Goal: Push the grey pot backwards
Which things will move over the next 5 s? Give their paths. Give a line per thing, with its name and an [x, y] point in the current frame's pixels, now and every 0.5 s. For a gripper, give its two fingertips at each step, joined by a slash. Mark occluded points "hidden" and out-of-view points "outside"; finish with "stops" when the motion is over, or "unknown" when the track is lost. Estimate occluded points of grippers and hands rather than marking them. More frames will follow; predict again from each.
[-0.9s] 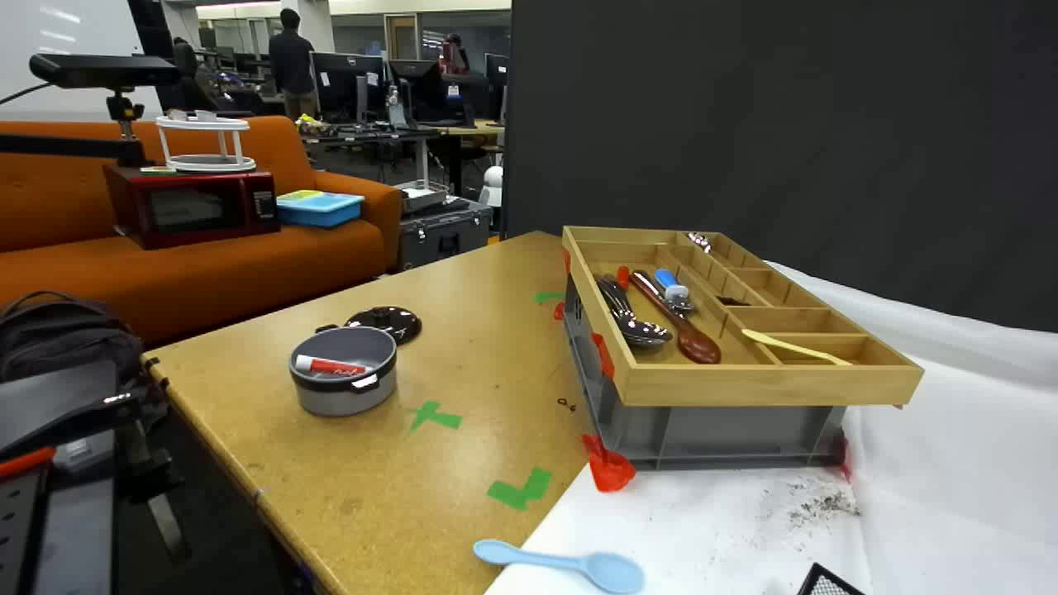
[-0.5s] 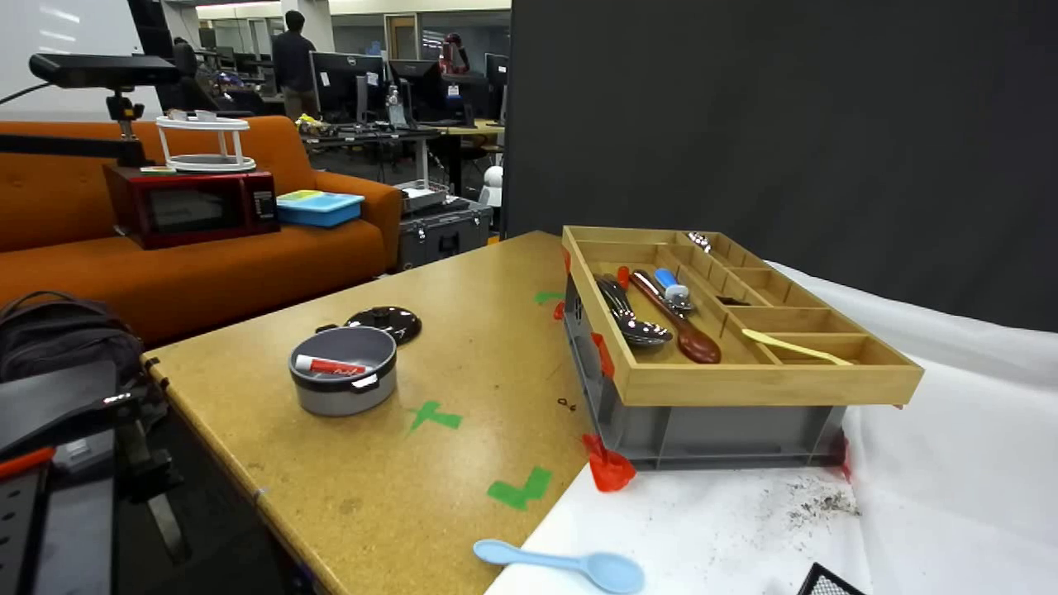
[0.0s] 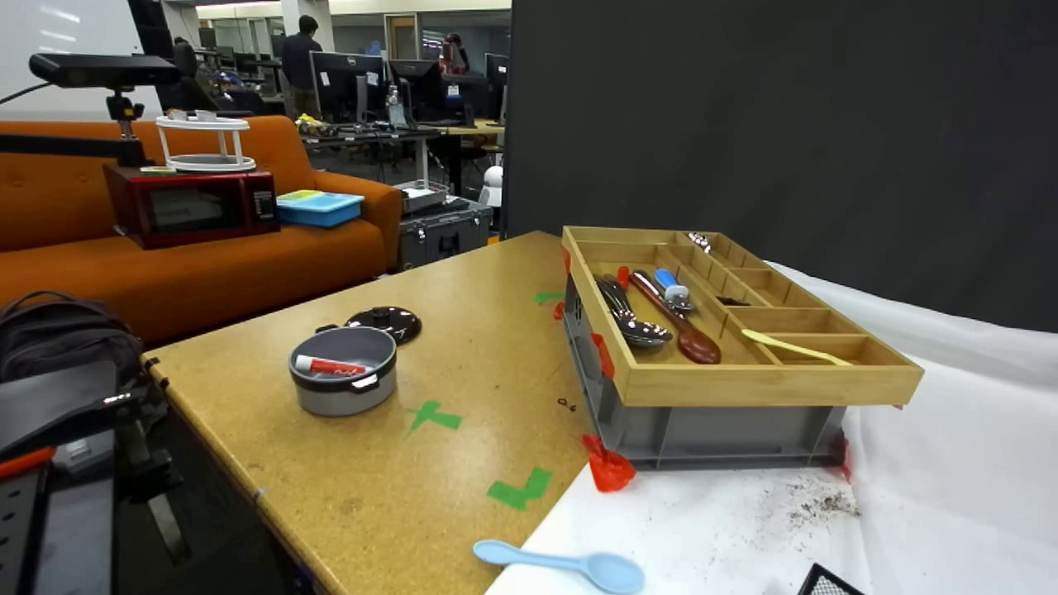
grey pot: [344, 369] [344, 369] [344, 369] [344, 369] [344, 369] [344, 369] [344, 369] [363, 367] [385, 365] [435, 362] [449, 362]
red and white marker: [331, 365] [331, 365] [331, 365] [331, 365] [331, 365] [331, 365] [331, 365] [351, 364] [374, 362] [425, 359] [439, 358]
black robot gripper: outside [260, 152]/[261, 147] [262, 208]/[264, 203] [271, 251]/[273, 246] [271, 290]/[273, 285] [259, 334]/[261, 329] [246, 379]/[250, 373] [284, 388]/[286, 382] [329, 392]/[331, 385] [380, 370]/[382, 364] [373, 355]/[374, 350]

